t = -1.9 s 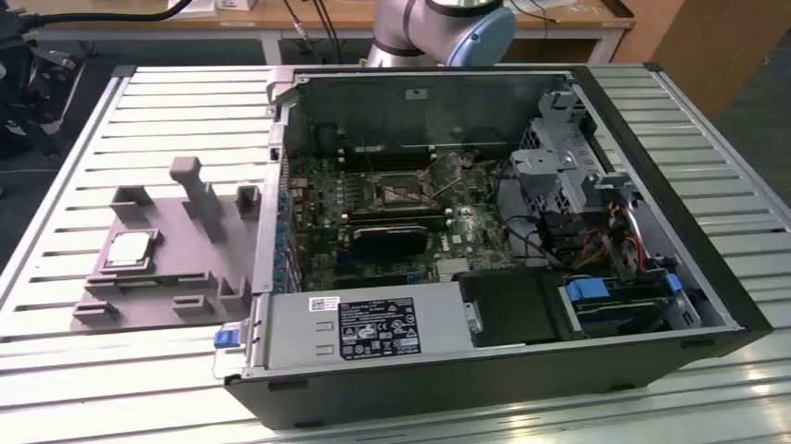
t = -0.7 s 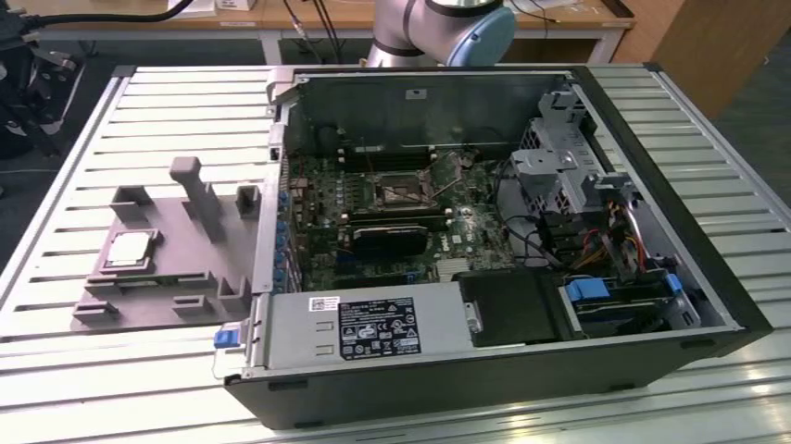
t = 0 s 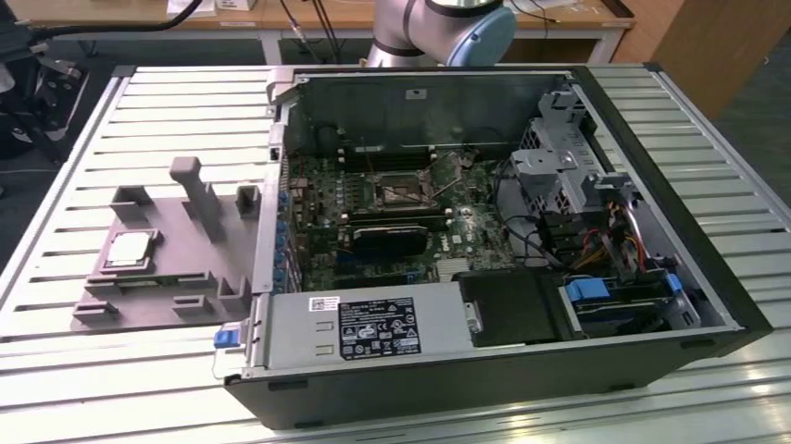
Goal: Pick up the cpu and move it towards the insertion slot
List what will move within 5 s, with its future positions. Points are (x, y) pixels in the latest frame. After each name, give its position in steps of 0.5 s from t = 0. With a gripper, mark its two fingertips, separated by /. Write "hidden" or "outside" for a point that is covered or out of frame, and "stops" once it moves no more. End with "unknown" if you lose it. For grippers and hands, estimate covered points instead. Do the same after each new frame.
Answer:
gripper: (70, 162)/(70, 162) (74, 167)/(74, 167) (77, 172)/(77, 172) (81, 177)/(81, 177) (86, 182)/(86, 182) (89, 186)/(89, 186) (92, 192)/(91, 192) (94, 197)/(94, 197) (98, 203)/(98, 203) (102, 208)/(101, 208) (105, 212)/(105, 212)

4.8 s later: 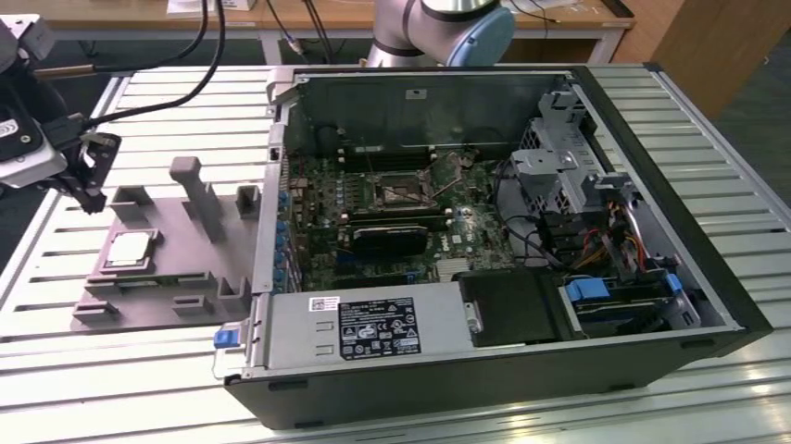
gripper: (104, 211)/(104, 211) (107, 215)/(107, 215) (111, 220)/(111, 220) (114, 224)/(114, 224) (117, 228)/(117, 228) (120, 234)/(120, 234) (125, 240)/(124, 240) (126, 243)/(126, 243) (128, 246)/(128, 246) stops

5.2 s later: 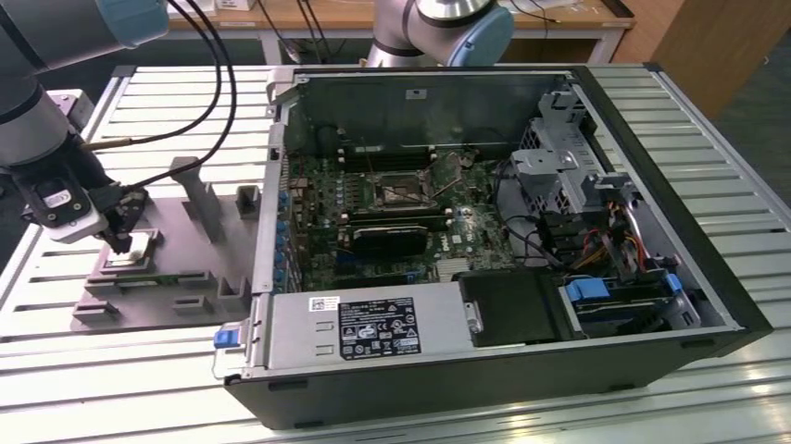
gripper: (130, 249)/(129, 249) (135, 249)/(124, 249) (144, 247)/(114, 250) (148, 246)/(109, 250) stops

